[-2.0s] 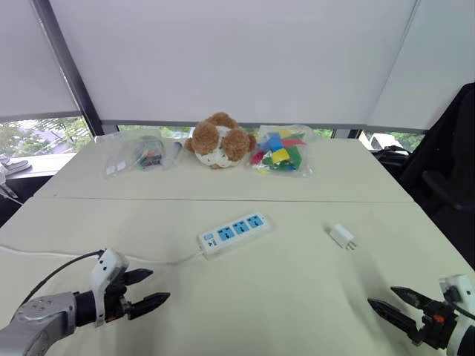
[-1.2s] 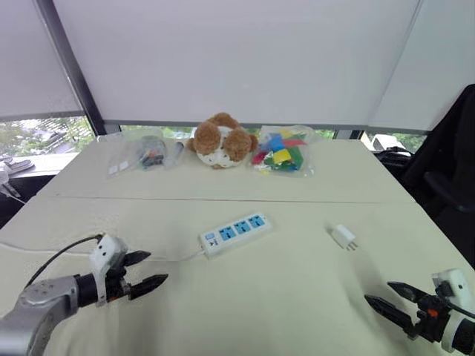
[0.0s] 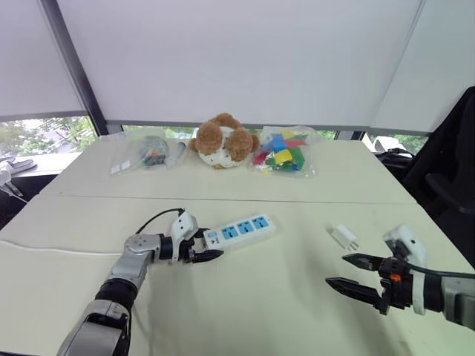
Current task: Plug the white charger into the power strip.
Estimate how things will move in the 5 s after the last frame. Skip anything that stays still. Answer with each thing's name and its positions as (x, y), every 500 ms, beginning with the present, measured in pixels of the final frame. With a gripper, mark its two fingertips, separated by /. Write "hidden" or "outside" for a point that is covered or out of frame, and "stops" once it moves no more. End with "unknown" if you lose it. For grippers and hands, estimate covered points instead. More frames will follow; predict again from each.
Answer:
white power strip: (239, 233) (248, 256) (261, 266) (255, 263) (254, 261) (254, 261) (258, 262) (259, 263) (260, 264) (261, 263) (263, 261)
white charger: (342, 237) (342, 237) (353, 239) (348, 237) (351, 238) (352, 244) (351, 255) (355, 266) (358, 268) (359, 268) (346, 250)
left gripper: (212, 230)/(224, 252) (220, 240)/(222, 269) (232, 250)/(234, 281) (226, 251)/(232, 282) (225, 253)/(233, 283) (224, 253)/(232, 283) (229, 251)/(237, 282) (231, 249)/(234, 280) (232, 248)/(234, 278) (234, 248)/(236, 278) (235, 246)/(237, 275)
right gripper: (341, 257)/(325, 280) (393, 244)/(373, 265) (358, 220)/(355, 225) (349, 233)/(347, 239) (341, 231)/(337, 237) (341, 237)/(338, 244) (340, 247)/(337, 256) (338, 255)/(337, 272) (331, 247)/(330, 271) (346, 253)/(346, 275) (335, 242)/(333, 258)

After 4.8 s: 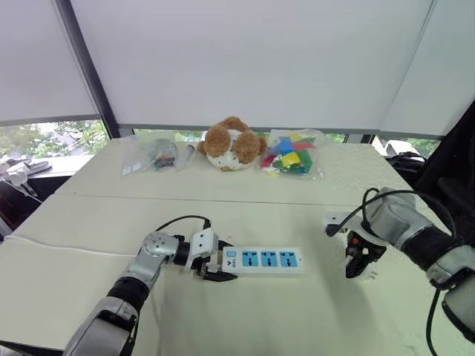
white power strip: (263, 261) (262, 260) (258, 257) (255, 258) (252, 260) (252, 262) (252, 264) (251, 268) (249, 270) stops
white charger: (359, 268) (325, 224) (302, 207) (293, 228) (286, 243) (282, 248) (281, 252) (279, 256) (277, 258) stops
left gripper: (235, 247)/(237, 277) (235, 244)/(236, 273) (230, 240)/(231, 269) (227, 240)/(227, 269) (226, 241)/(225, 270) (227, 243)/(226, 273) (227, 246)/(226, 277) (226, 251)/(225, 280) (224, 253)/(223, 283) stops
right gripper: (347, 260)/(347, 277) (316, 215)/(313, 230) (296, 195)/(291, 205) (289, 215)/(283, 225) (282, 229)/(276, 240) (277, 235)/(271, 246) (275, 240)/(270, 253) (273, 244)/(269, 257) (271, 247)/(267, 260) stops

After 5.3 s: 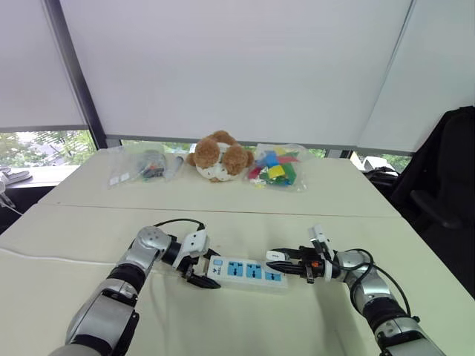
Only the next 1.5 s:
white power strip: (248, 274) (249, 273) (254, 269) (254, 261)
white charger: (275, 262) (277, 262) (283, 259) (283, 250)
left gripper: (222, 257)/(221, 286) (223, 256)/(222, 286) (228, 251)/(227, 282) (226, 244)/(227, 276)
right gripper: (270, 251)/(266, 263) (273, 252)/(267, 273) (289, 251)/(281, 283) (332, 258)/(325, 291)

